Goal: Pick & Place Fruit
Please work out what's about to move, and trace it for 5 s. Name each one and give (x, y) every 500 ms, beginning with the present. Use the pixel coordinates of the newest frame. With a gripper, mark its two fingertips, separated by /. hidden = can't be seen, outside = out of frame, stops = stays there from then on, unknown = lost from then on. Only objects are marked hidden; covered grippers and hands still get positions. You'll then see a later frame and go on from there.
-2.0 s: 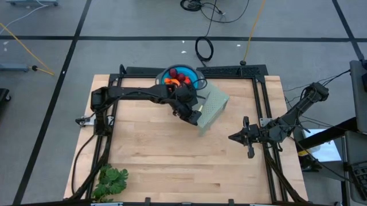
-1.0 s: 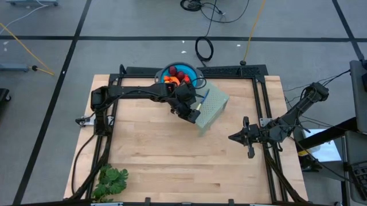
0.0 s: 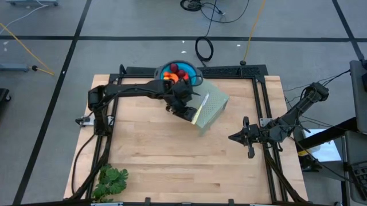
robot's left gripper: (187, 119)/(191, 121) (185, 120)/(189, 122) (188, 122)/(190, 123) (194, 128)/(194, 128) (194, 125)/(194, 125) (196, 129)/(196, 129) (197, 127)/(197, 127) (197, 124)/(197, 124) (197, 123)/(197, 123) (191, 123)/(191, 123) (169, 98)/(169, 98)

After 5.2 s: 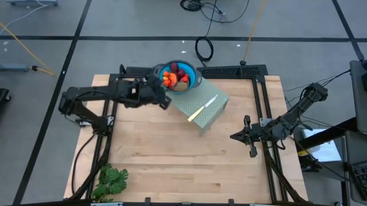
blue and gray colander with fruit: (178, 77) (178, 77) (178, 77) (178, 77) (178, 78) (179, 78) (181, 80) (183, 84) stops
robot's left gripper: (162, 88)/(162, 88) (152, 66)/(152, 66) (157, 51)/(157, 51) (165, 53)/(165, 53) (167, 57)/(167, 57) (169, 61)/(169, 61) (171, 64)/(171, 64) (174, 68)/(174, 68) (170, 60)/(170, 60) (165, 60)/(165, 60) (173, 87)/(173, 87)

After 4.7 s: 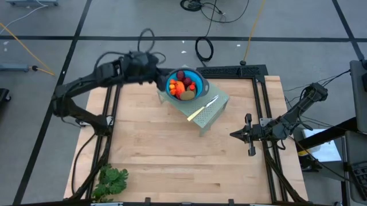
robot's left gripper: (168, 71)/(168, 71) (174, 96)/(174, 96) (178, 117)/(178, 117) (174, 125)/(174, 125) (160, 124)/(160, 124) (159, 131)/(159, 131) (156, 128)/(156, 128) (148, 124)/(148, 124) (143, 123)/(143, 123) (145, 126)/(145, 126) (145, 127)/(145, 127)
robot's right gripper: (230, 134)/(230, 134) (230, 134)/(230, 134) (230, 137)/(230, 137) (230, 138)/(230, 138) (230, 138)/(230, 138) (230, 138)/(230, 138) (230, 138)/(230, 138) (230, 138)/(230, 138) (230, 138)/(230, 138) (230, 132)/(230, 132) (230, 142)/(230, 142)

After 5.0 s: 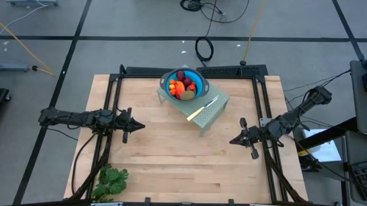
robot's right gripper: (230, 142)/(230, 142) (232, 130)/(232, 130) (238, 128)/(238, 128) (235, 134)/(235, 134) (234, 138)/(234, 138) stops

